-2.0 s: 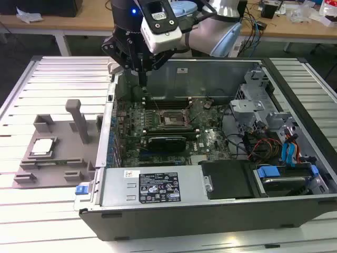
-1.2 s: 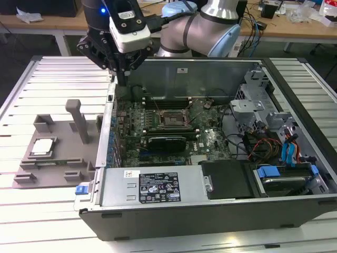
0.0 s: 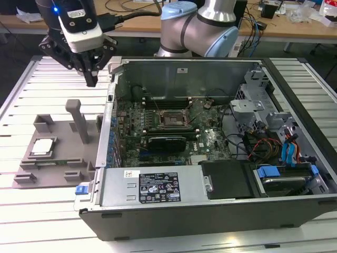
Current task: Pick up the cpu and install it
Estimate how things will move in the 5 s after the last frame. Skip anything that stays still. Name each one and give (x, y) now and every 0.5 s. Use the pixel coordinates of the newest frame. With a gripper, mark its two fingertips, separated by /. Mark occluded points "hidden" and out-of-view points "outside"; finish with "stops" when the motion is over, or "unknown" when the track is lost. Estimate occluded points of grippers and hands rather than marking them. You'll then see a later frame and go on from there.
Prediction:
gripper: (94, 86)/(94, 86) (84, 86)/(84, 86) (76, 86)/(75, 86) (63, 87)/(63, 87) (51, 87)/(51, 87) (37, 87)/(37, 87) (26, 87)/(26, 87) (12, 88)/(12, 88) (5, 88)/(5, 88) outside outside

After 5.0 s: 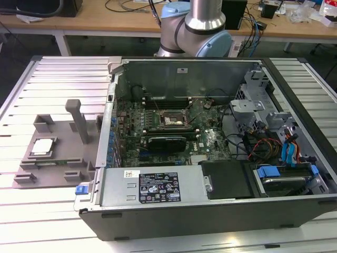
gripper: outside outside outside (7, 88)/outside (11, 86)/outside (11, 86)/outside (12, 89)/outside (14, 90)/outside (16, 92)/outside (17, 94)/outside (18, 95)/outside

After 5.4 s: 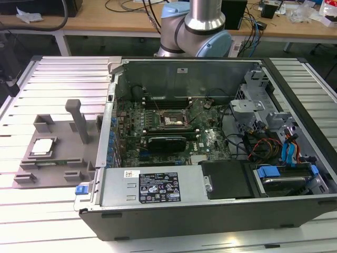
gripper: (18, 96)/outside (19, 97)/outside (20, 99)/outside (21, 100)/outside (22, 101)/outside (23, 103)/outside (24, 105)/outside (24, 106)/outside (25, 107)/outside (26, 108)/outside (27, 109)/outside

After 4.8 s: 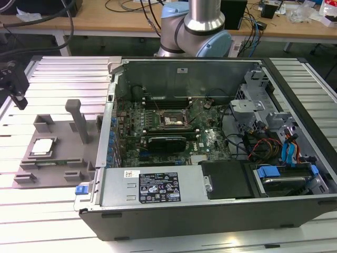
gripper: (26, 109)/outside (27, 110)/outside (28, 111)/outside (29, 113)/outside (30, 114)/(1, 115) (31, 115)/(2, 116) (31, 116)/(3, 117) (32, 118)/(4, 118) (33, 119)/(5, 119) stops

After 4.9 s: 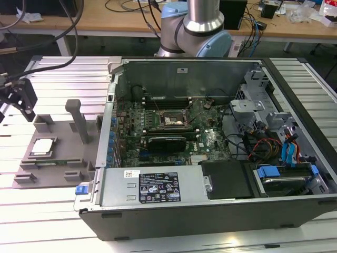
gripper: (34, 120)/(6, 121) (35, 121)/(7, 122) (35, 122)/(7, 123) (35, 122)/(7, 123) (35, 122)/(7, 123) (33, 123)/(10, 123) (33, 123)/(11, 124) (33, 125)/(12, 125) (34, 126)/(14, 127) (35, 128)/(15, 128) (36, 129)/(16, 130)

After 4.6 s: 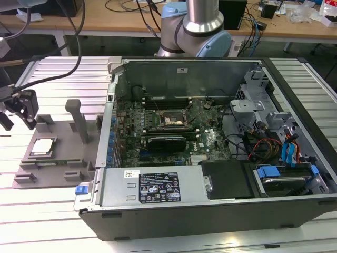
gripper: (35, 128)/(15, 129) (37, 129)/(16, 130) (37, 131)/(17, 131) (38, 132)/(18, 132) (39, 133)/(19, 134) (40, 134)/(20, 135) (40, 135)/(20, 136) (41, 136)/(21, 136) (41, 136)/(22, 137) stops

